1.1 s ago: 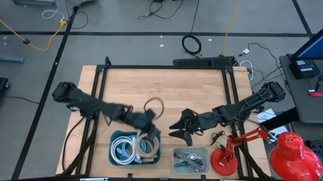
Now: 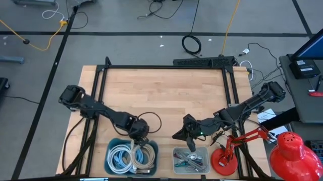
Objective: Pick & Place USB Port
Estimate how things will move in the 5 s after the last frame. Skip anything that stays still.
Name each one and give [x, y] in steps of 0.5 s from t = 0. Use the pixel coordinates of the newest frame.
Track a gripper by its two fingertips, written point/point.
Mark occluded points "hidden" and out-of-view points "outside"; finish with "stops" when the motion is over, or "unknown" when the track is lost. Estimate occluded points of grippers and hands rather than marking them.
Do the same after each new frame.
robot's left gripper: [140, 139]/[140, 139] [139, 135]/[139, 135] [155, 105]/[155, 105] [138, 95]/[138, 95] [133, 97]/[133, 97] [133, 105]/[133, 105] stops
robot's right gripper: [173, 137]/[173, 137] [173, 137]/[173, 137] [170, 119]/[170, 119] [181, 91]/[181, 91] [195, 99]/[195, 99] [197, 107]/[197, 107] [200, 110]/[200, 110] stops

